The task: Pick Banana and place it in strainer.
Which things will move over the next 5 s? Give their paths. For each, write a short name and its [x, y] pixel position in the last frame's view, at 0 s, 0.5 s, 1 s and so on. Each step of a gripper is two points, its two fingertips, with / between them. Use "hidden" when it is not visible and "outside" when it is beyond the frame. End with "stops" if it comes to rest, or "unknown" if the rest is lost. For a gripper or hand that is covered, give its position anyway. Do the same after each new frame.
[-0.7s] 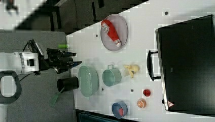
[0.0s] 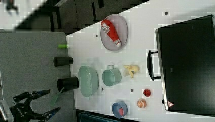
peeled toy banana: [132, 70] [132, 70] [132, 70] [132, 70] [131, 70] [130, 70] [115, 71] [90, 72] [65, 72] [63, 77] [73, 84]
black robot gripper: [50, 91]/[61, 108] [74, 83]/[84, 98] [98, 75]/[107, 88] [122, 67]/[130, 78] [125, 68]/[130, 75] [126, 69]/[130, 74] [113, 71]/[115, 74] [88, 73]/[90, 76] [63, 75]/[64, 77] [63, 79]/[64, 81] [74, 83]/[75, 86]

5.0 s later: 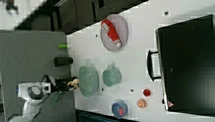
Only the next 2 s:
peeled toy banana: [74, 84] [85, 78] [88, 76] stops
black robot gripper: [75, 83]/[76, 87] [77, 80]/[82, 88] [66, 74]/[72, 85] [57, 71]/[64, 85] [52, 71]/[60, 86]

